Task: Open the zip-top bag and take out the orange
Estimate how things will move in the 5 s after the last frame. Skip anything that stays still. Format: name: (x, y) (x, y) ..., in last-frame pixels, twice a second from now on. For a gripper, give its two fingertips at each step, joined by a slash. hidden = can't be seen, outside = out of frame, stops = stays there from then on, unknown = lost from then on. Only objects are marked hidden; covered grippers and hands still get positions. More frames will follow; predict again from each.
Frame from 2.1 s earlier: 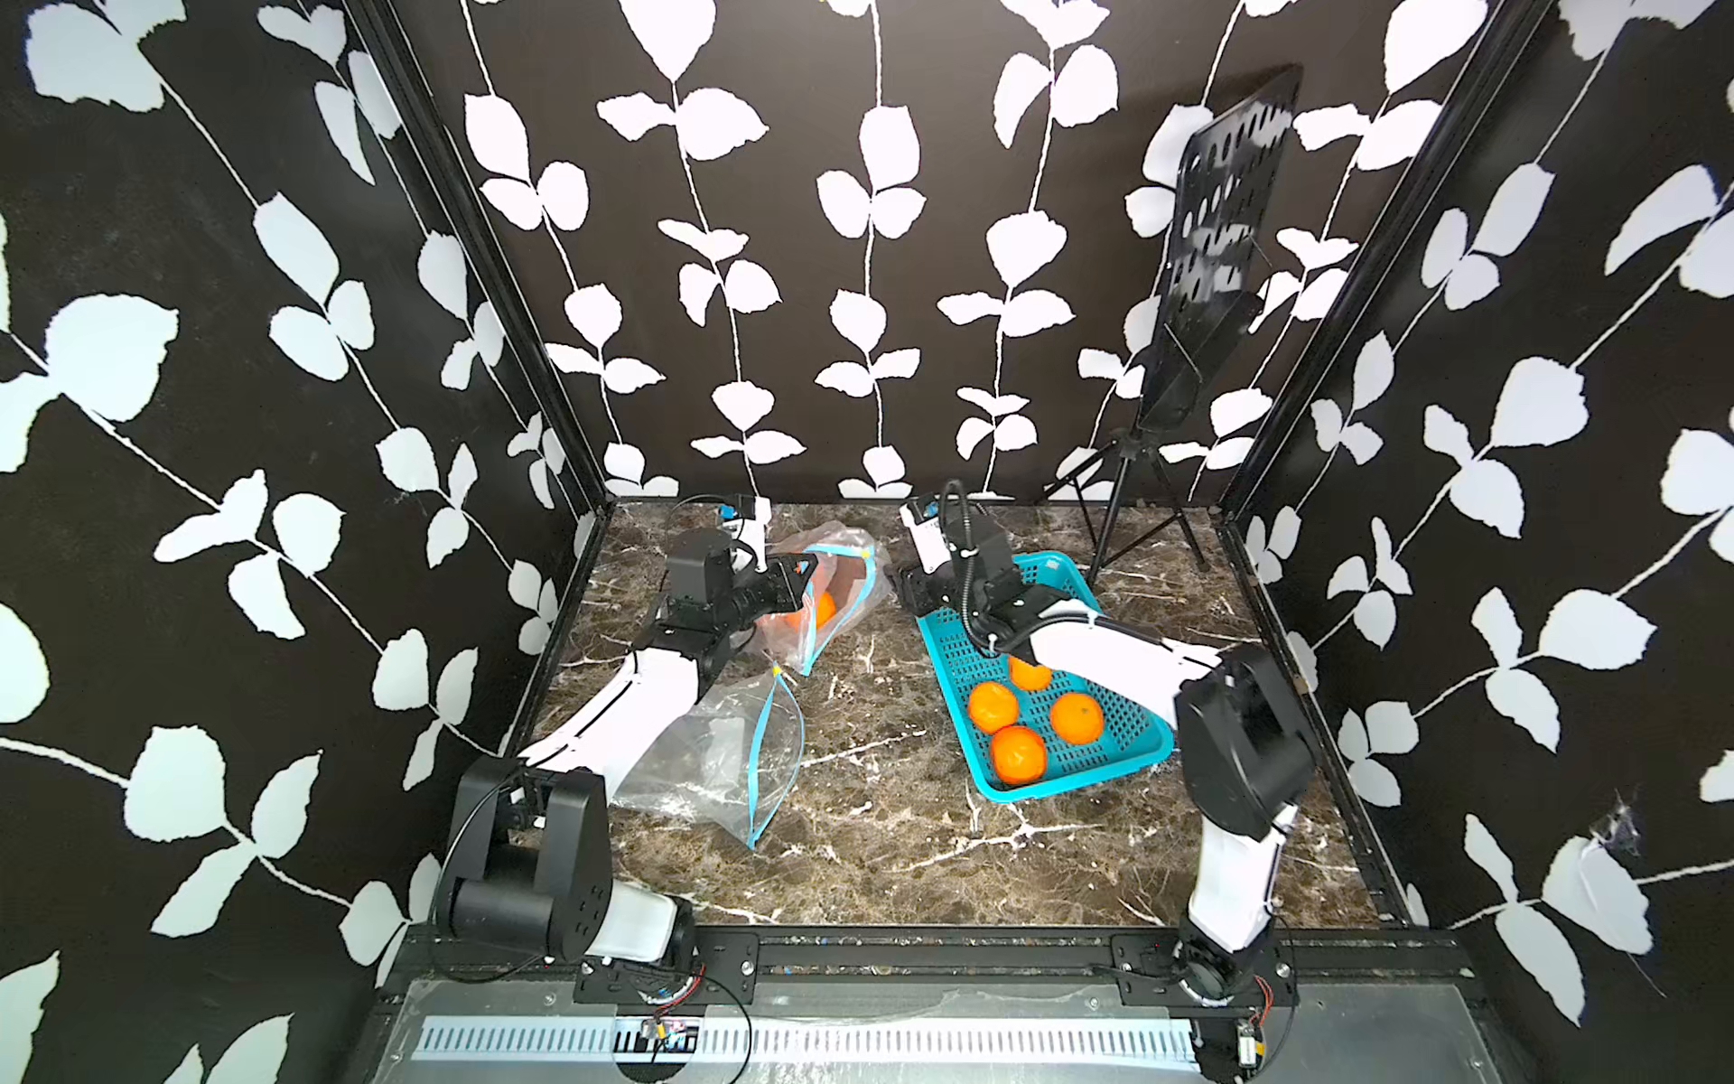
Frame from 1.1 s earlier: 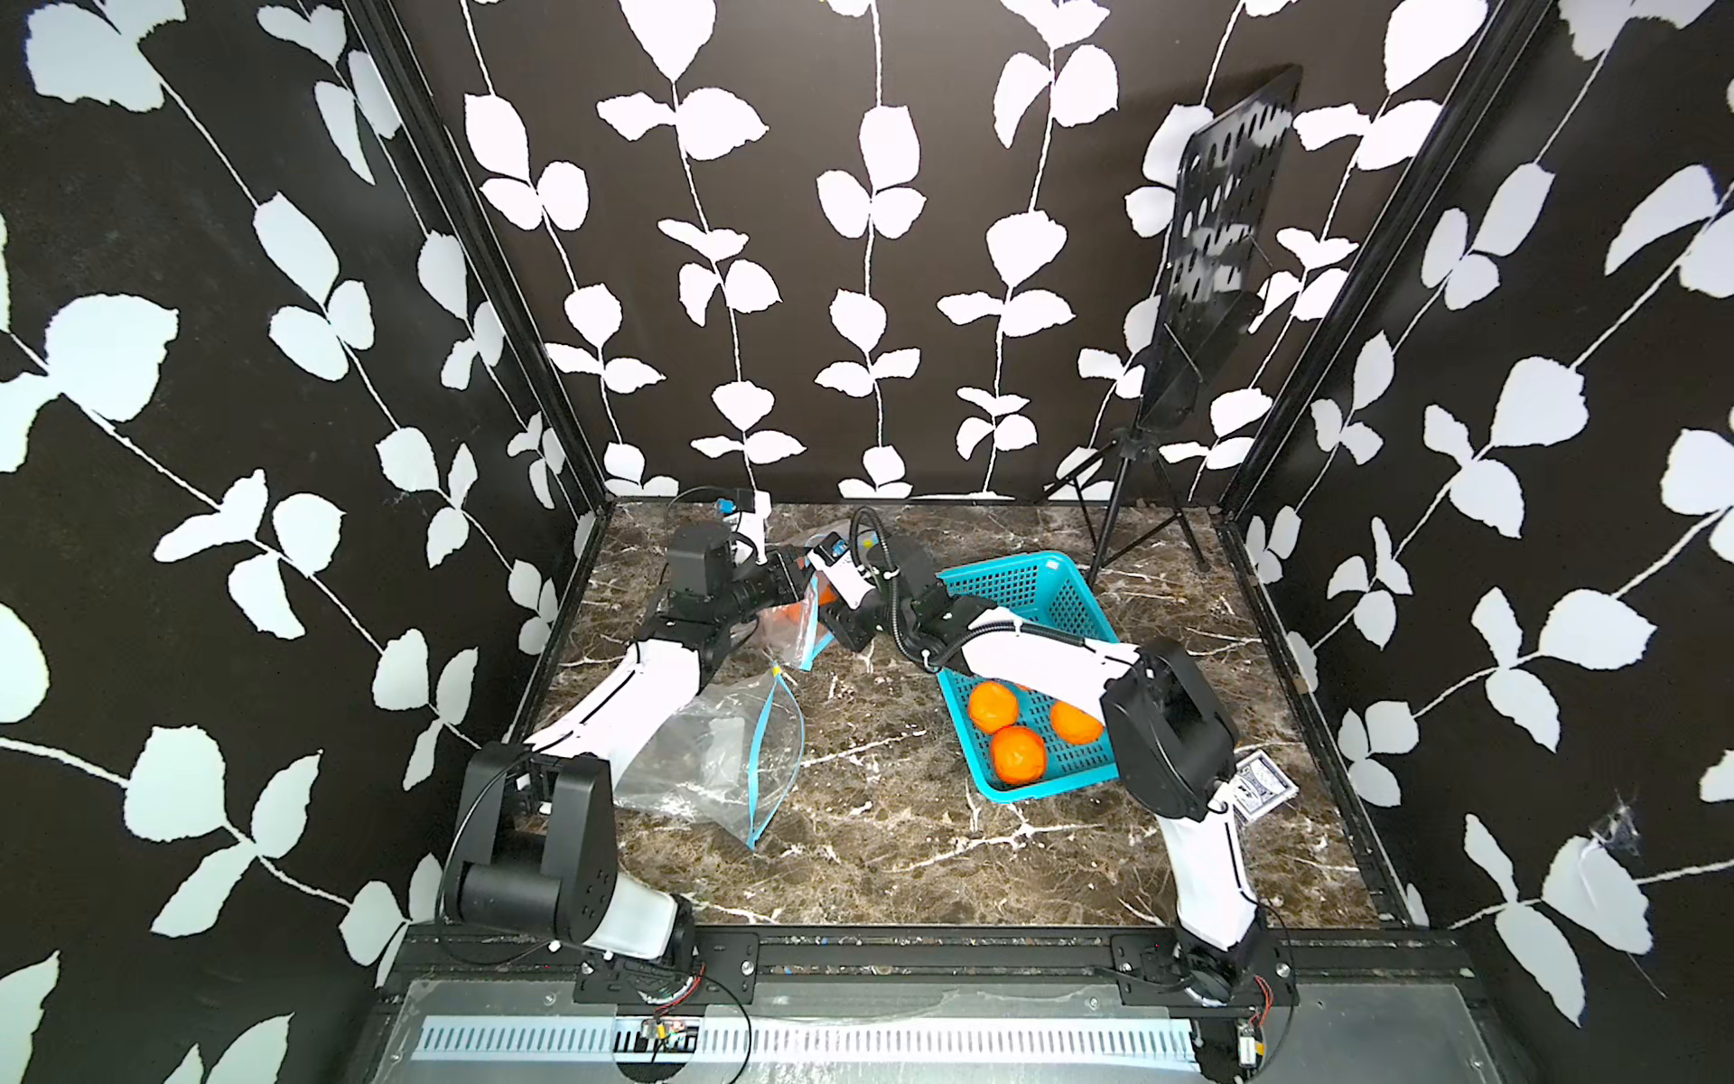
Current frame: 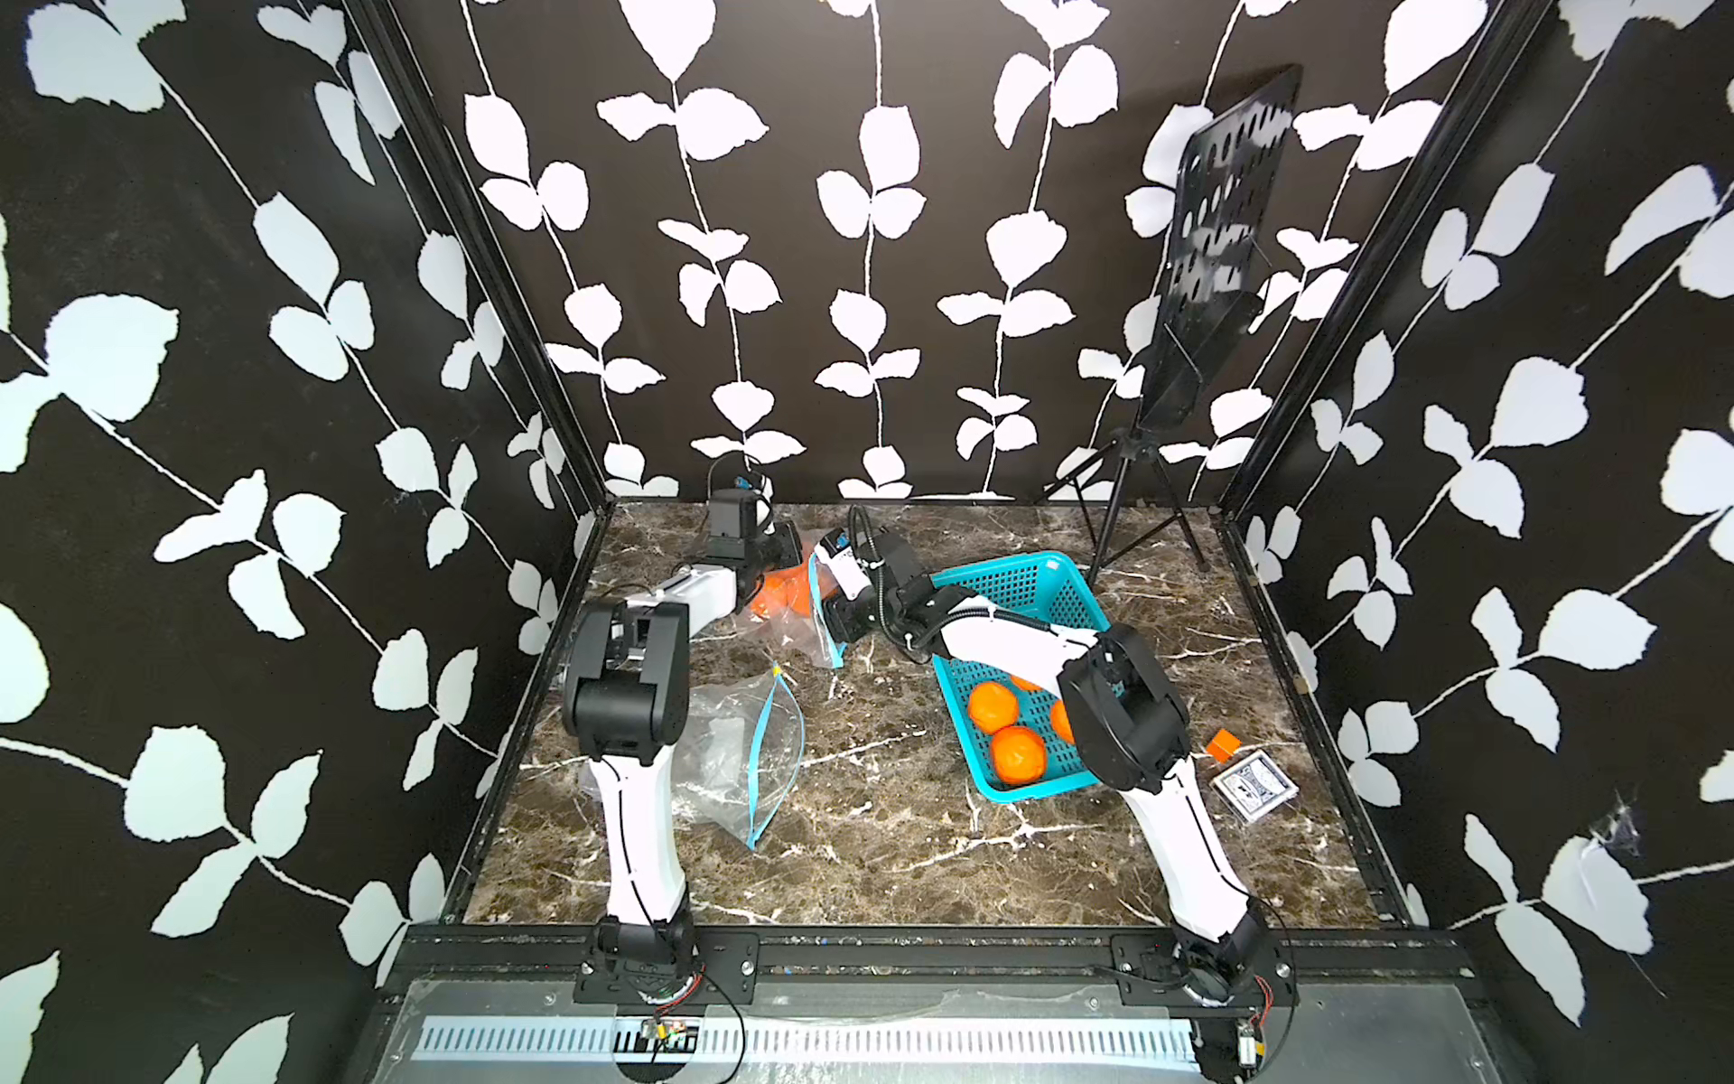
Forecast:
clear zip-top bag with blue seal: (797, 604) (813, 602) (810, 607) (812, 609) (820, 621) (826, 629) (826, 631) (834, 634) (828, 632) stops
orange: (791, 588) (805, 612) (786, 621) (782, 624) (805, 634) (837, 642) (837, 642) hidden hidden (858, 610) (867, 600)
robot's left gripper: (794, 535)/(798, 534) (823, 560)/(823, 560) (807, 578)/(808, 578) (813, 573)/(816, 572) (798, 590)/(803, 590) (793, 597)/(812, 593) (825, 598)/(853, 599) (862, 607)/(862, 607) (849, 620)/(849, 620) (828, 624)/(828, 624) (824, 631)/(824, 631)
robot's right gripper: (812, 611)/(839, 593) (818, 605)/(847, 590) (801, 619)/(834, 601) (797, 624)/(826, 608) (826, 649)/(855, 631) (837, 664)/(866, 646) (833, 660)/(863, 644) (839, 655)/(870, 641) (843, 656)/(873, 642) (841, 628)/(870, 612) (849, 619)/(878, 605)

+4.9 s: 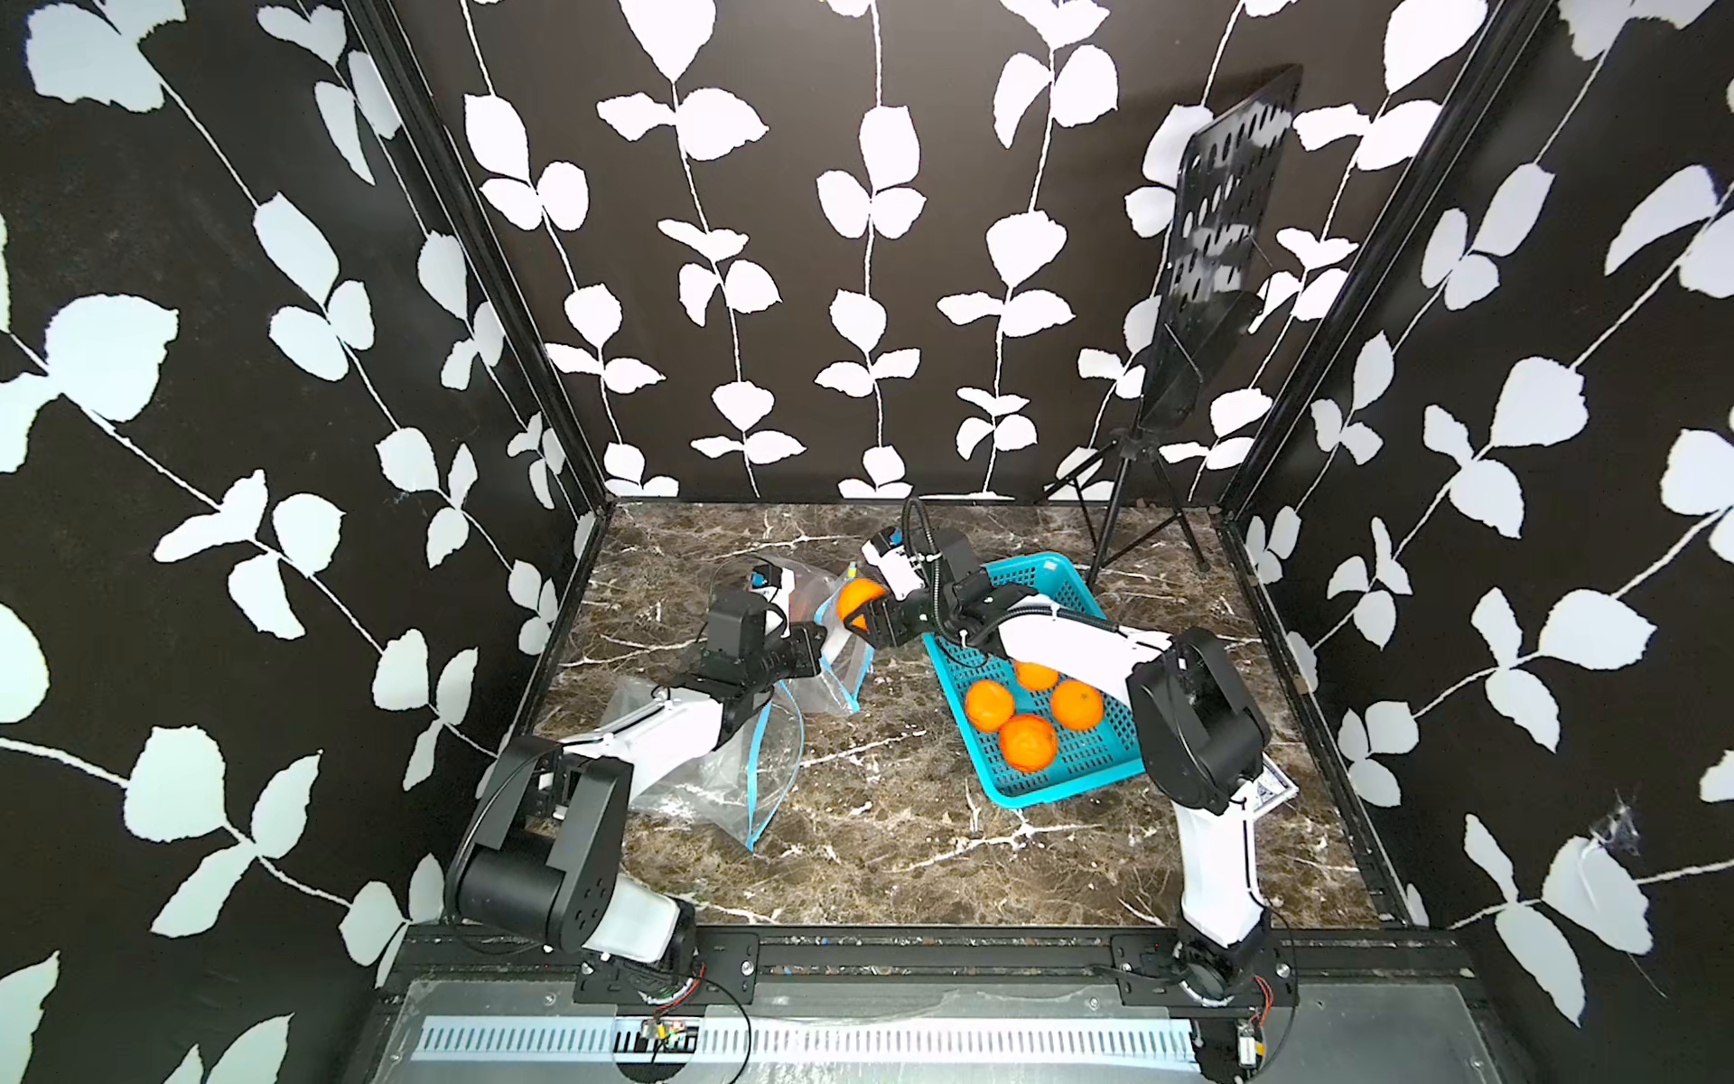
orange: (862, 602) (883, 596) (967, 606) (961, 619) (954, 627) hidden hidden hidden (956, 626) stops
orange: hidden hidden hidden hidden hidden (753, 645) (746, 634) (751, 631) (756, 629) (776, 625) (787, 620)
robot's left gripper: (825, 632)/(825, 632) (812, 625)/(812, 625) (834, 625)/(834, 625) (835, 623)/(835, 623) (829, 609)/(829, 609) (831, 576)/(831, 576) (730, 569)/(754, 560) (715, 616)/(730, 608) (730, 622)/(730, 622) (762, 631)/(762, 631) (771, 630)/(771, 630)
robot's right gripper: (848, 621)/(876, 607) (869, 614)/(896, 599) (953, 618)/(989, 607) (939, 638)/(974, 627) (925, 609)/(964, 590) (817, 611)/(833, 598) (801, 628)/(818, 617) (801, 633)/(820, 621) (802, 648)/(822, 634) (792, 661)/(812, 645) (777, 647)/(802, 625)

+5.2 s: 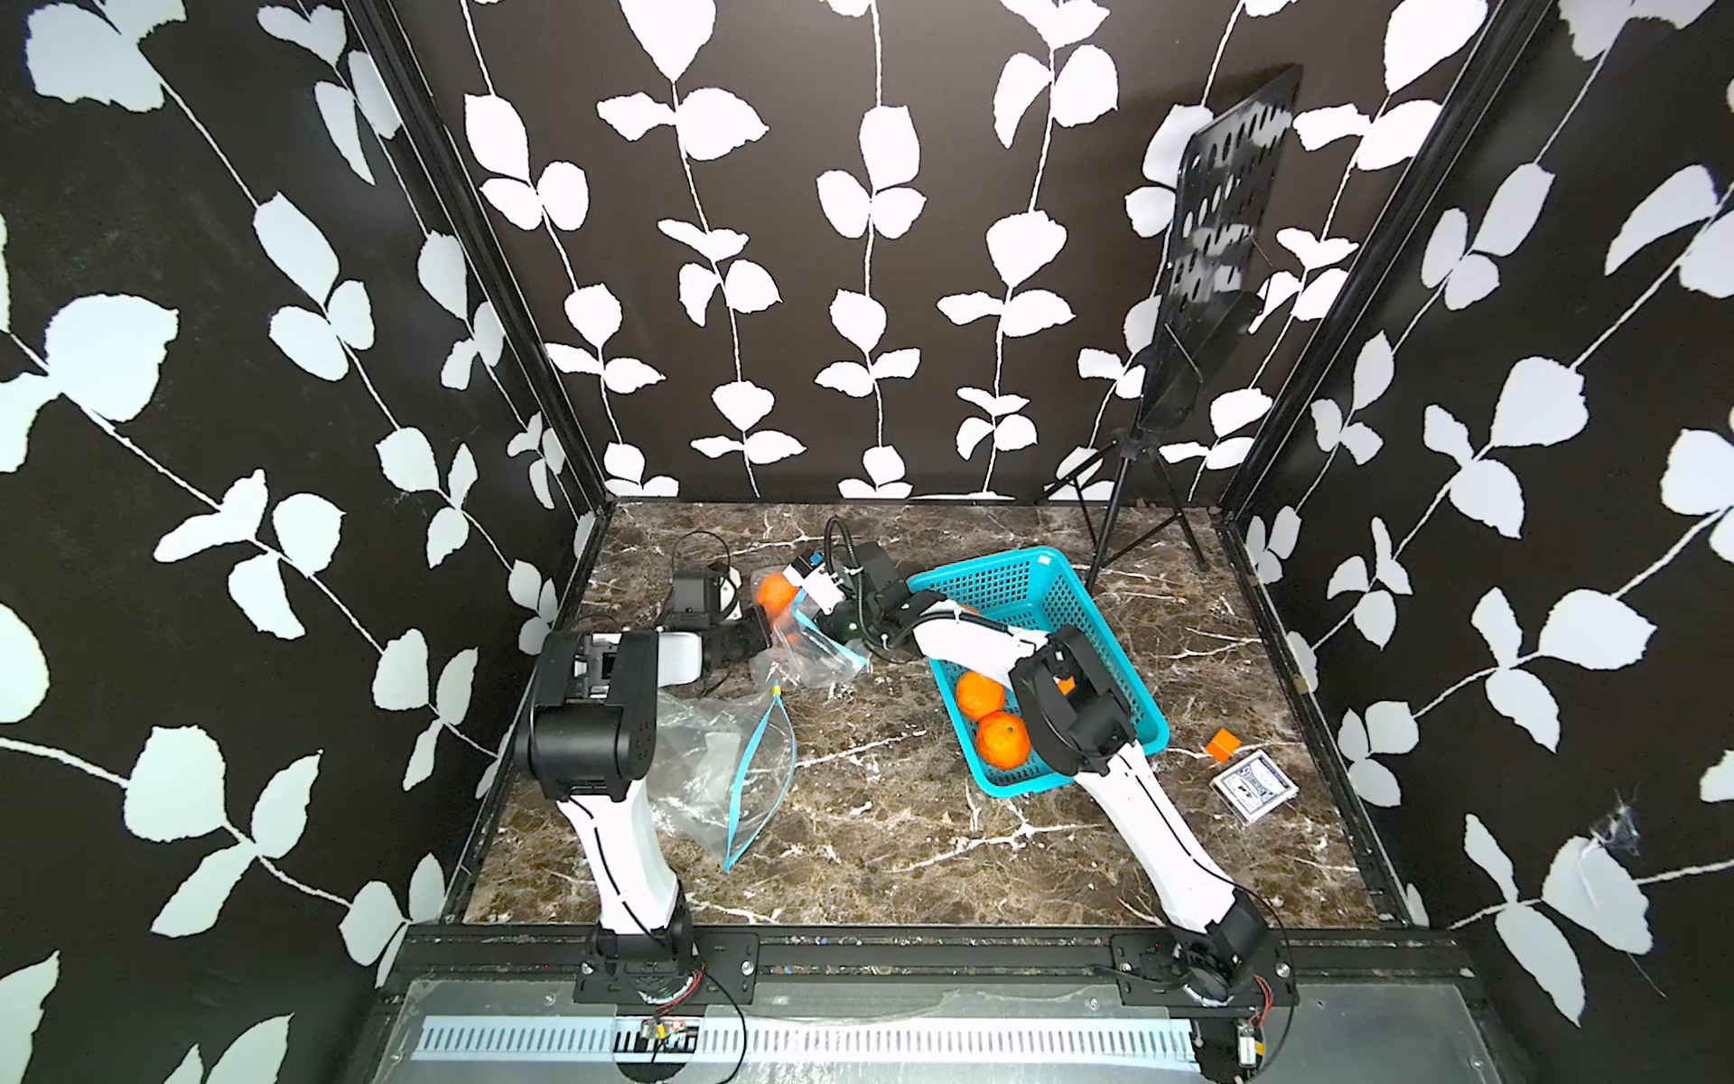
clear zip-top bag with blue seal: (805, 631) (810, 653) (810, 649) (811, 644) (813, 638) (813, 639) (813, 640) (820, 643) (831, 649) (838, 657) (843, 662)
orange: (788, 618) (802, 629) (808, 624) (814, 623) (818, 635) (818, 628) (829, 622) (904, 598) (1000, 589) (1011, 602) hidden
robot's left gripper: (775, 630)/(775, 630) (759, 619)/(759, 619) (789, 611)/(806, 605) (811, 625)/(811, 625) (798, 637)/(798, 637) (794, 644)/(794, 644) (786, 644)/(786, 644) (772, 640)/(772, 640) (785, 629)/(785, 629) (795, 623)/(795, 623) (803, 620)/(803, 620)
robot's right gripper: (777, 642)/(795, 627) (804, 670)/(824, 654) (804, 658)/(833, 641) (800, 656)/(831, 638) (800, 641)/(829, 624) (806, 653)/(835, 637) (820, 650)/(844, 635) (862, 614)/(887, 600) (993, 594)/(1028, 586) (984, 609)/(1020, 601) (977, 622)/(1031, 612)

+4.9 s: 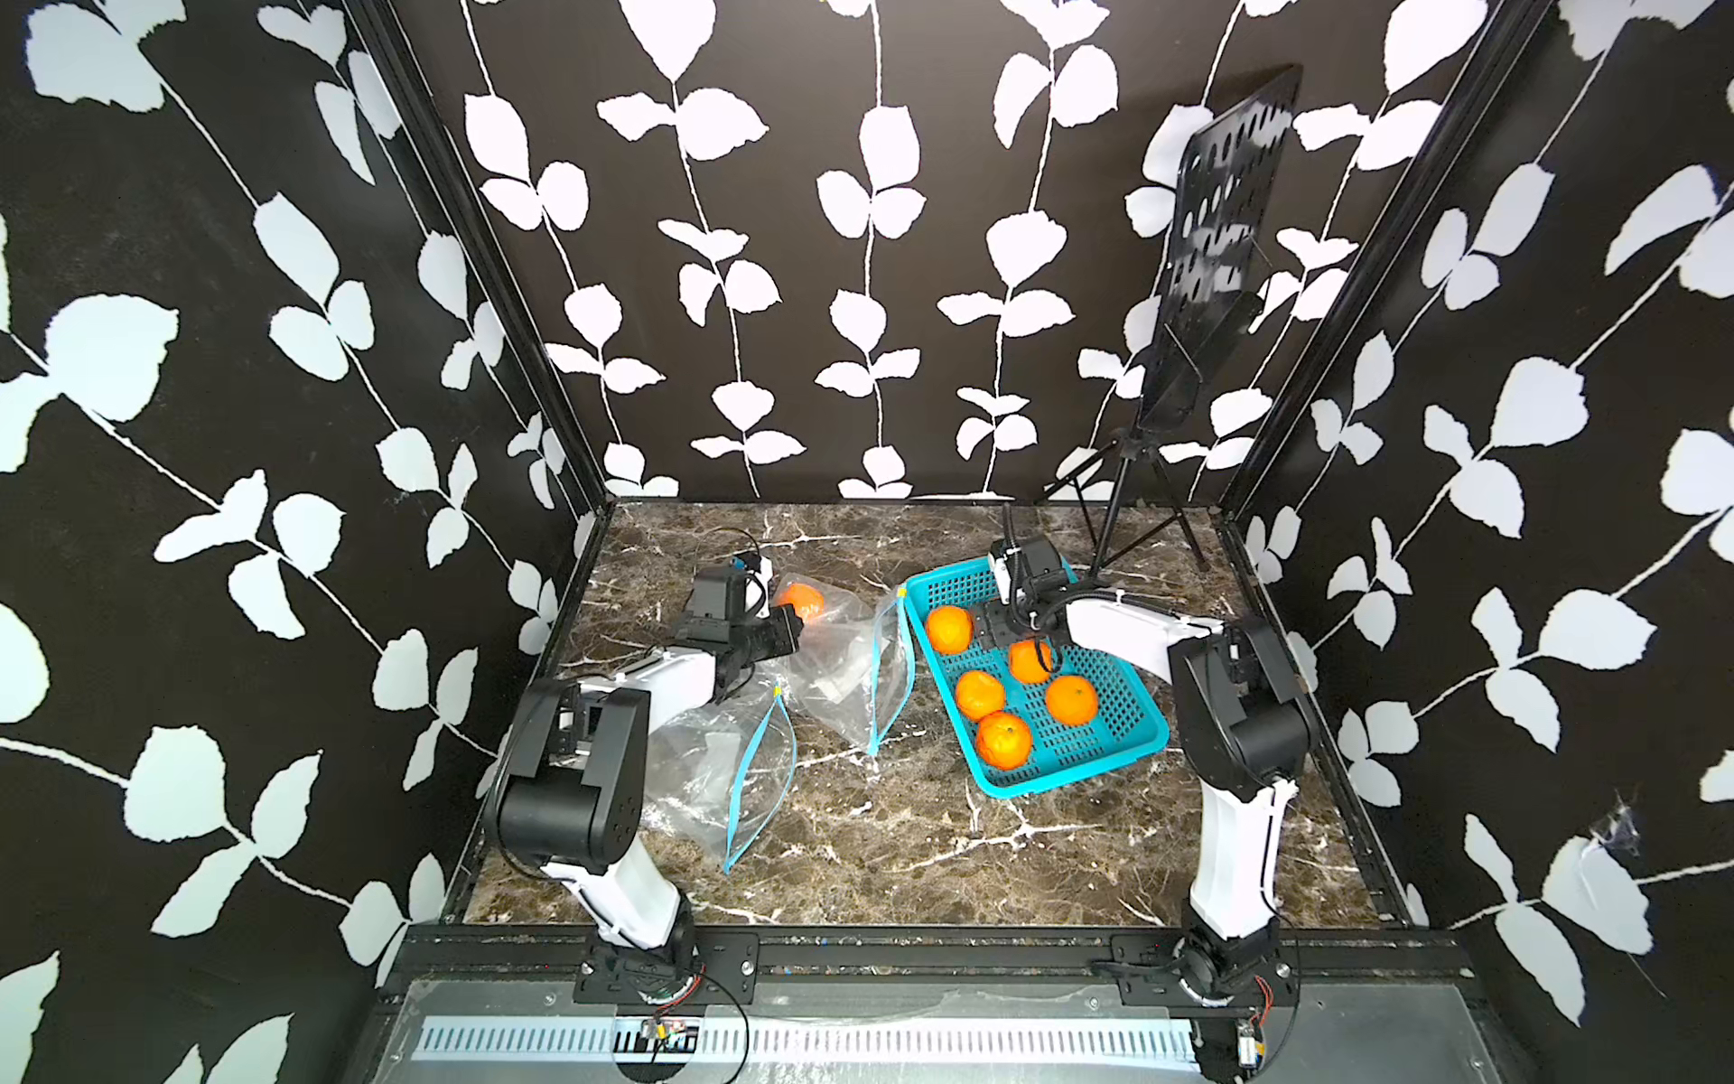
clear zip-top bag with blue seal: (843, 661) (843, 667) (837, 666) (823, 664) (818, 659) (806, 656) (793, 653) (786, 649) (786, 642) (802, 656) (807, 659)
orange: (799, 604) (799, 604) (794, 604) (782, 602) (791, 599) (780, 595) (769, 591) (768, 588) (775, 588) (802, 621) (802, 612)
robot's left gripper: (802, 623)/(802, 623) (806, 617)/(806, 617) (802, 616)/(802, 616) (781, 620)/(781, 620) (789, 621)/(789, 621) (751, 588)/(778, 579) (760, 571)/(773, 567) (755, 566)/(761, 564) (756, 569)/(772, 565) (788, 603)/(788, 603) (784, 594)/(784, 594)
robot's right gripper: (977, 621)/(1026, 611) (977, 595)/(1016, 583) (865, 669)/(878, 654) (875, 696)/(887, 682) (827, 672)/(840, 657) (820, 665)/(835, 649) (820, 669)/(835, 654) (815, 674)/(831, 660) (805, 655)/(824, 639) (807, 649)/(823, 637) (801, 661)/(838, 633)

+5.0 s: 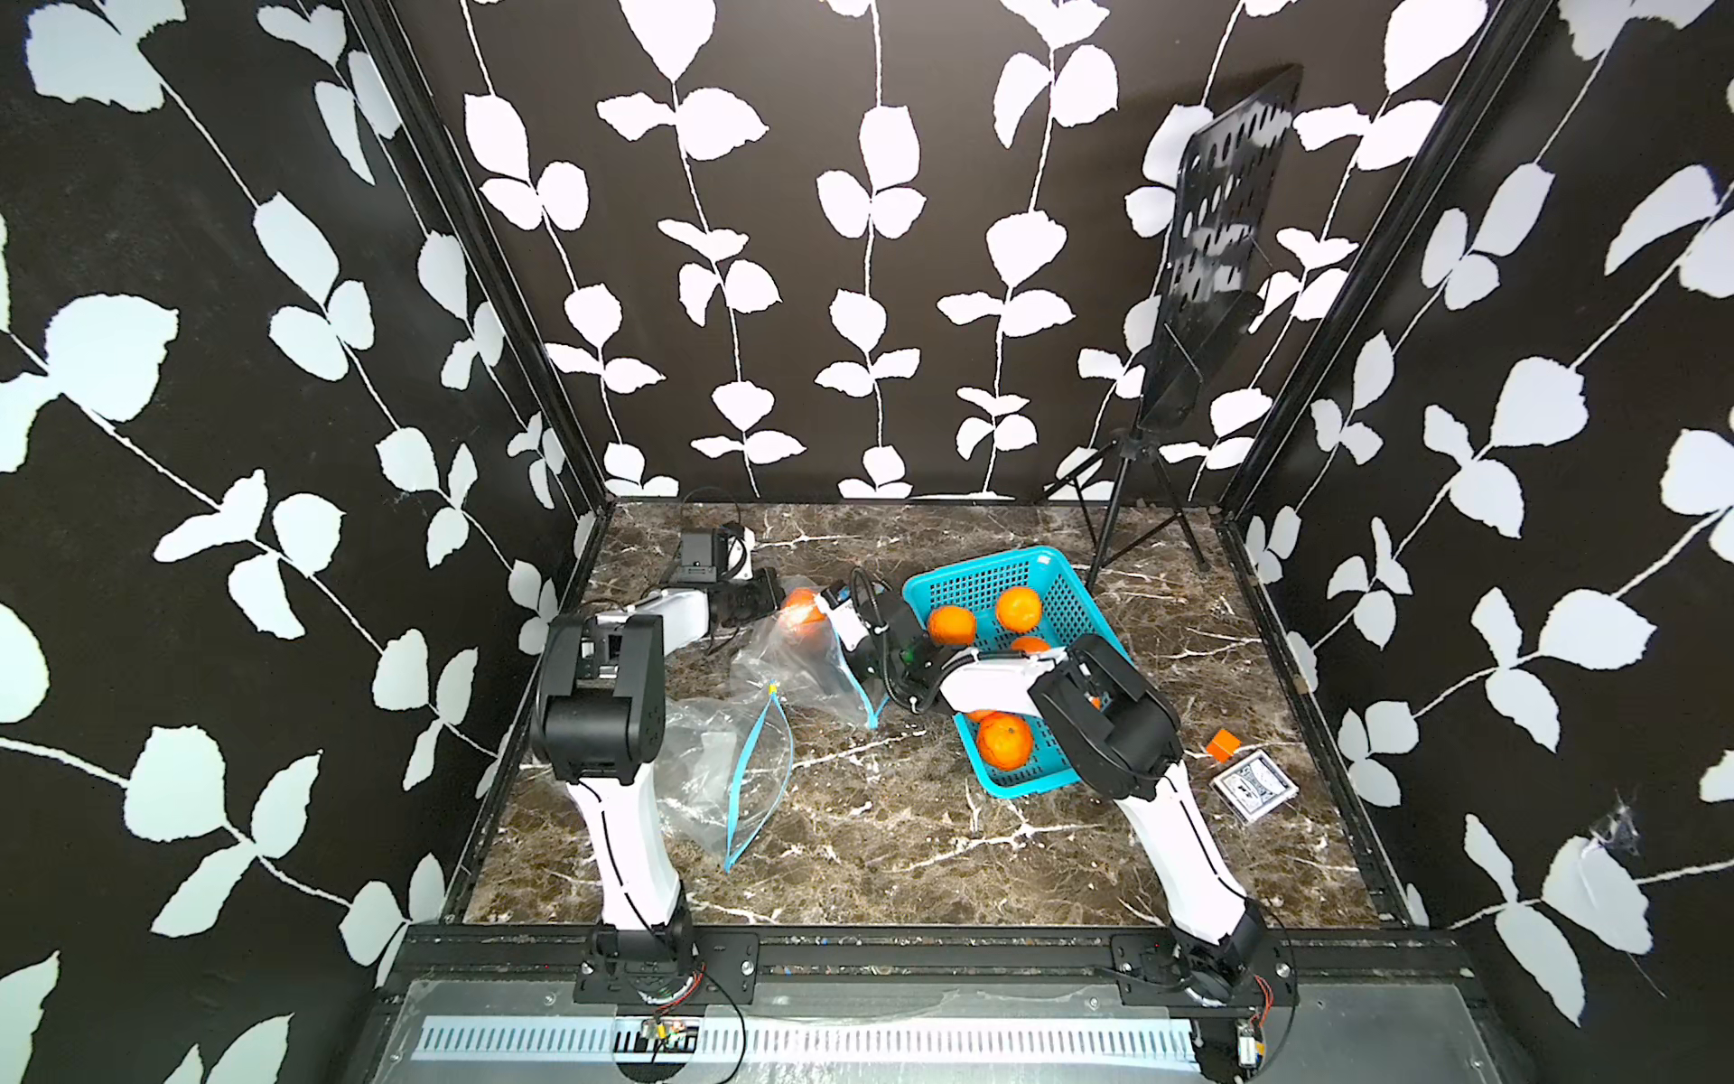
orange: (802, 612) (800, 619) (798, 625) (798, 615) (799, 618) (801, 630) (810, 629) (818, 653) (834, 659) (862, 631) (997, 602)
robot's left gripper: (784, 594)/(784, 594) (788, 611)/(788, 611) (774, 607)/(774, 607) (785, 612)/(785, 612) (782, 617)/(782, 617) (789, 608)/(789, 608) (793, 607)/(793, 607) (769, 596)/(769, 596) (739, 588)/(739, 588) (726, 587)/(726, 587) (711, 575)/(732, 568)
robot's right gripper: (801, 661)/(838, 634) (779, 631)/(820, 605) (787, 678)/(816, 653) (783, 646)/(822, 621) (785, 633)/(814, 616) (790, 659)/(824, 633) (800, 646)/(825, 630) (809, 676)/(833, 659) (827, 689)/(850, 671) (858, 656)/(884, 638) (987, 625)/(1019, 617)

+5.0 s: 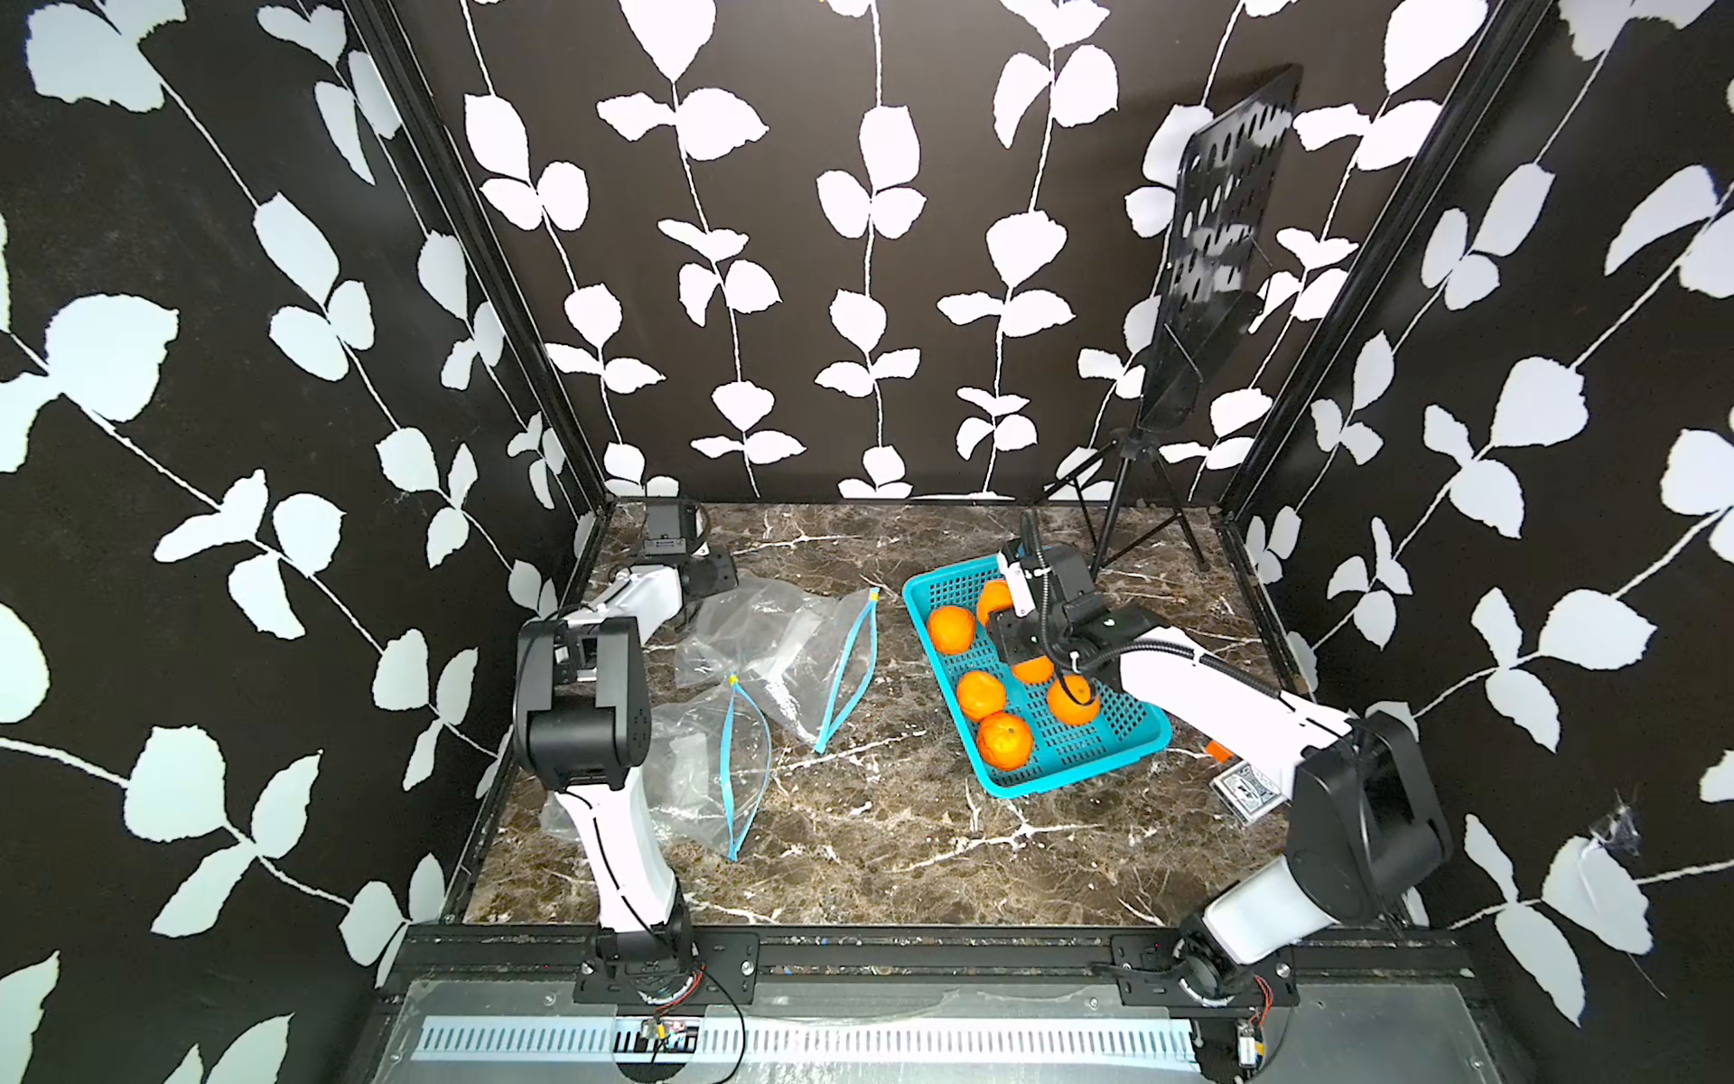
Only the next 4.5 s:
clear zip-top bag with blue seal: (783, 656) (788, 656) (796, 658) (792, 652) (750, 637) (734, 626) stops
turquoise plastic basket: (1032, 675) (1032, 675) (1025, 665) (1024, 664) (1024, 664) (1024, 664) (1002, 667) (984, 669) stops
orange: (978, 694) (978, 694) (973, 687) (973, 686) (973, 686) (973, 686) (951, 688) (929, 694) stops
orange: (1002, 740) (1002, 740) (995, 730) (994, 729) (994, 729) (994, 729) (970, 732) (943, 740) stops
orange: (1070, 699) (1070, 699) (1063, 692) (1062, 691) (1062, 691) (1062, 691) (1043, 696) (1024, 707) stops
orange: (1030, 661) (1030, 661) (1025, 659) (1024, 663) (1024, 664) (1024, 664) (1005, 667) (989, 675) stops
orange: (951, 629) (951, 629) (944, 622) (943, 621) (943, 621) (943, 621) (927, 621) stops
orange: (997, 602) (994, 610) (990, 615) (996, 624) (997, 629) (997, 629) (981, 631) (965, 640) stops
robot's left gripper: (711, 575)/(731, 568) (752, 576)/(784, 571) (791, 615)/(823, 613) (806, 638)/(834, 636) (756, 623)/(784, 620) (729, 602)/(785, 593) (673, 613)/(738, 603) (650, 649)/(715, 644) (661, 647)/(723, 645) (675, 639)/(737, 642)
robot's right gripper: (987, 625)/(1019, 617) (982, 627)/(1013, 618) (974, 631)/(1013, 619) (971, 630)/(1025, 614) (1021, 632)/(1084, 620) (1137, 627)/(1204, 644) (1094, 644)/(1154, 653) (1078, 652)/(1136, 648) (1096, 652)/(1157, 645) (1116, 646)/(1179, 646)

